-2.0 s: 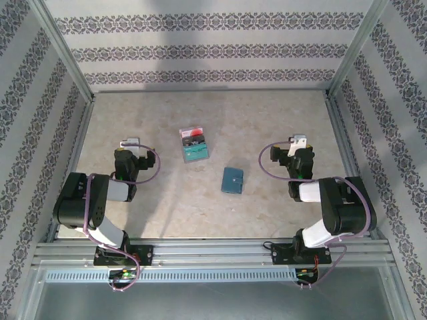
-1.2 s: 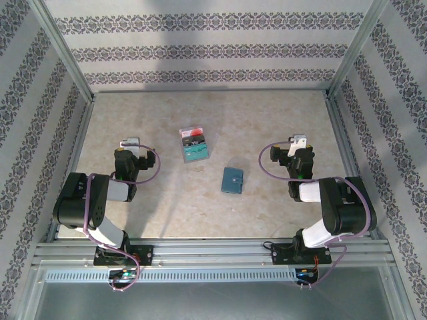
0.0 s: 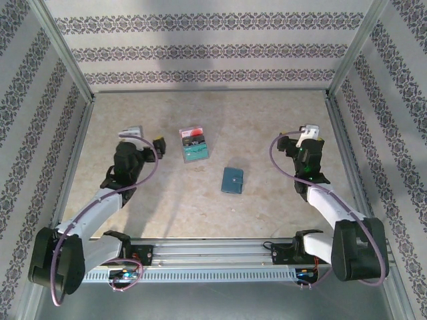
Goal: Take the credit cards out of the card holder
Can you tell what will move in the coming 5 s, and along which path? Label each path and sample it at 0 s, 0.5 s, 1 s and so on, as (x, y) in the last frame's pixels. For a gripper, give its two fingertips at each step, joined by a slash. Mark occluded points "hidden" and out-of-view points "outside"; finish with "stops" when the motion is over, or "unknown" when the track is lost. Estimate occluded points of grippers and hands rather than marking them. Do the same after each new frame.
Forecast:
blue card holder: (232, 181) (232, 181) (232, 181) (232, 181) (232, 181) (231, 182) (233, 178) (234, 172) (230, 169) (227, 161) (221, 161)
robot's left gripper: (137, 138)/(160, 137) (186, 168)/(207, 169) (216, 180)/(229, 182) (222, 183)/(233, 186) (232, 182)/(232, 182) (227, 184)/(227, 184) (227, 173)/(227, 173) (228, 172)/(228, 173) (220, 169)/(227, 171) (211, 165)/(220, 169) (218, 166)/(223, 168)
robot's right gripper: (286, 134)/(311, 138) (282, 144)/(306, 151) (275, 154)/(299, 161) (272, 156)/(296, 162) (271, 157)/(295, 163) (261, 159)/(282, 167) (241, 163)/(256, 170) (229, 157)/(240, 161) (231, 156)/(233, 156) (226, 148)/(228, 148) (220, 147)/(221, 147)

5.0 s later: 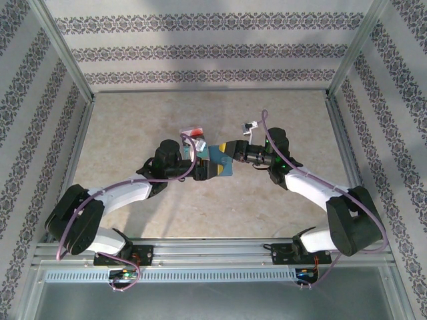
robot's left gripper: (218, 166)/(223, 168) (217, 168)/(221, 169) (218, 168)/(219, 169) (212, 168)/(214, 169) (212, 166)/(213, 167) (214, 169)/(215, 169) (214, 168)/(215, 169) (212, 166)/(214, 167) stops
robot's right gripper: (220, 147)/(221, 147) (220, 146)/(221, 147) (220, 145)/(221, 146) (227, 147)/(235, 149) (220, 160)/(231, 160) (215, 158)/(226, 159) (218, 157)/(224, 158) (227, 157)/(227, 157) (235, 157)/(247, 158) (224, 158)/(236, 156) (229, 157)/(235, 156)

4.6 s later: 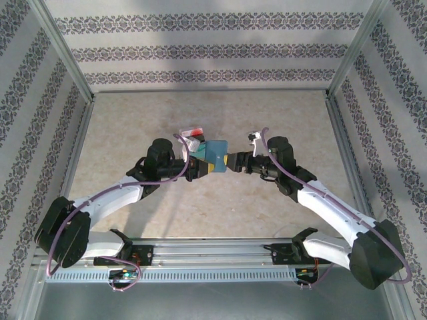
blue card holder: (216, 157) (217, 155) (218, 153) (219, 152) (220, 155) (220, 156) (218, 159) (219, 159) (221, 159) (222, 159) (226, 159)
robot's left gripper: (212, 166)/(213, 166) (214, 164)/(214, 165) (214, 163)/(215, 163) (216, 161)/(217, 162) (216, 161)/(220, 162) (216, 159)/(222, 160) (219, 160)/(225, 161) stops
robot's right gripper: (225, 157)/(235, 156) (228, 157)/(234, 156) (228, 155)/(231, 154) (230, 153)/(230, 153) (233, 157)/(233, 157) (232, 158)/(232, 158) (229, 159)/(230, 159) (234, 156)/(234, 156) (232, 155)/(236, 155) (229, 158)/(232, 158) (236, 158)/(236, 158)

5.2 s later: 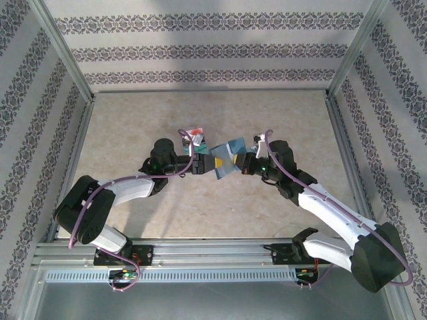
blue card holder: (229, 159) (229, 158) (229, 158) (228, 158) (228, 159) (228, 158) (228, 158) (230, 157) (229, 156) (228, 158) (228, 170)
white card with red circles: hidden hidden hidden hidden (223, 161) (222, 161) (222, 161) (222, 160) (222, 160) (221, 160) (224, 171)
robot's left gripper: (221, 163)/(222, 163) (221, 163)/(222, 163) (221, 163)/(222, 163) (222, 163)/(222, 163) (221, 163)/(221, 164) (219, 164)/(219, 164) (219, 164)/(219, 164) (219, 164)/(219, 164) (216, 162)/(217, 162) (216, 164)/(216, 164) (221, 174)/(221, 174)
robot's right gripper: (235, 157)/(236, 157) (230, 157)/(235, 157) (222, 160)/(233, 158) (223, 162)/(233, 159) (225, 161)/(232, 159) (222, 163)/(231, 160) (221, 165)/(231, 161) (226, 164)/(234, 161) (231, 165)/(246, 161) (253, 155)/(268, 153) (237, 163)/(247, 161)

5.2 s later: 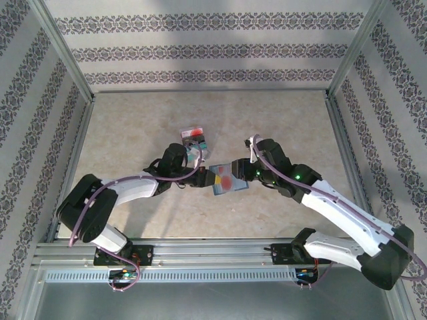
blue card holder: (228, 178) (225, 187) (223, 189) (222, 190) (221, 191) (223, 190) (224, 189) stops
white card with red circles: (225, 179) (221, 188) (218, 189) (216, 190) (215, 191) (217, 190) (220, 189) (221, 189) stops
robot's left gripper: (220, 181)/(220, 181) (215, 189)/(217, 189) (200, 183)/(208, 184) (199, 186)/(206, 187) (207, 191)/(210, 191) (210, 187)/(213, 188) stops
robot's right gripper: (234, 165)/(243, 165) (232, 177)/(239, 177) (226, 180)/(233, 180) (224, 182)/(231, 183) (223, 184)/(229, 185) (225, 185)/(230, 186) (224, 187)/(228, 189) (224, 186)/(227, 187) (225, 185)/(226, 186) (226, 183)/(227, 183) (229, 183)/(229, 183)

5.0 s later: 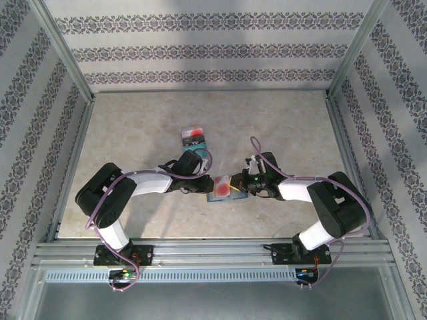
white card with red circles: (222, 187) (223, 187) (223, 186) (223, 186) (225, 185) (229, 184) (228, 180) (221, 179) (219, 177) (219, 165) (220, 154)
robot's left gripper: (212, 188)/(214, 188) (213, 184)/(216, 185) (220, 189)/(222, 190) (220, 189)/(222, 190) (217, 188)/(219, 188) (215, 184)/(220, 185) (205, 163)/(218, 165) (210, 163)/(219, 169) (217, 169)/(218, 170) (213, 160)/(213, 160) (214, 149)/(214, 149)
robot's right gripper: (229, 183)/(229, 183) (229, 183)/(229, 183) (229, 182)/(229, 183) (226, 183)/(227, 184) (229, 181)/(229, 181) (233, 181)/(233, 181) (233, 175)/(233, 175) (224, 176)/(224, 176) (223, 174)/(223, 174) (226, 170)/(232, 168) (223, 166)/(227, 165)

